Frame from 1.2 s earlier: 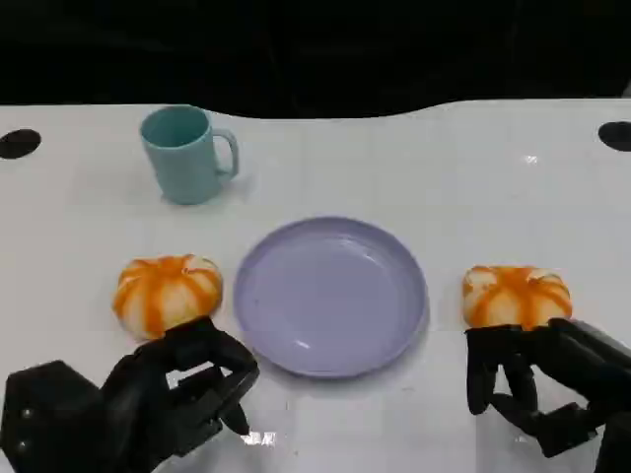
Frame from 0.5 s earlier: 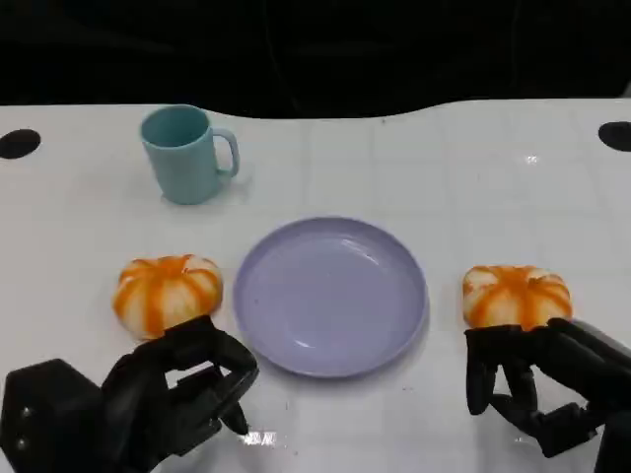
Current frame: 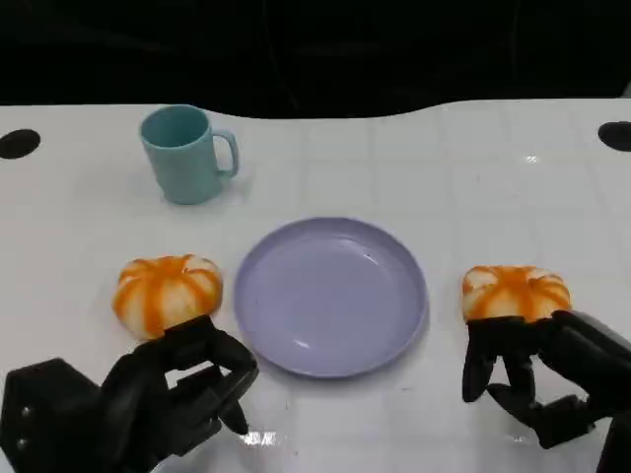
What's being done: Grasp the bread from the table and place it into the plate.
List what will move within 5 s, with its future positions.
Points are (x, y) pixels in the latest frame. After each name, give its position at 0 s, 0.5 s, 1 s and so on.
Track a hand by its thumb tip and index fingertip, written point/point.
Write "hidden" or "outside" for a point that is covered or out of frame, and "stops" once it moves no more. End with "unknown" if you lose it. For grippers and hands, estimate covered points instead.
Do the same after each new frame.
orange-striped bread roll: (517, 307) (517, 307) (517, 307) (517, 307) (517, 307) (517, 307) (516, 300) (515, 289) (514, 277) (471, 270) (419, 264)
left robot hand: (245, 432)/(221, 411) (245, 431)/(222, 411) (246, 431)/(222, 410) (246, 431)/(223, 410) (247, 430)/(223, 409) (247, 430)/(223, 409) (248, 430)/(223, 410) (249, 432)/(225, 411) (250, 433)/(226, 413) (252, 437)/(227, 416) (254, 441)/(230, 419)
right robot hand: (489, 387)/(469, 398) (500, 379)/(469, 340) (511, 370)/(468, 281) (532, 367)/(473, 254) (541, 365)/(471, 261) (534, 360)/(465, 275) (527, 347)/(465, 275) (521, 329)/(467, 266) (516, 311)/(469, 258) (472, 307)/(428, 257) (419, 307)/(376, 259)

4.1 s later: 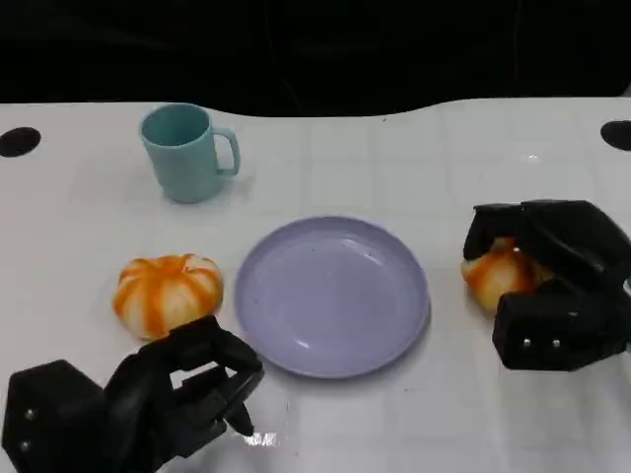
orange-striped bread roll: (514, 275) (461, 269) (408, 263) (362, 263) (342, 287) (322, 311) (310, 325) stops
right robot hand: (515, 307)/(469, 256) (461, 307)/(418, 258) (408, 307)/(366, 259) (366, 307)/(324, 259) (367, 311)/(321, 252) (368, 315)/(318, 245) (385, 327)/(334, 262) (425, 351)/(379, 317) (472, 388)/(442, 393) (494, 409)/(475, 429) (494, 406)/(475, 423)

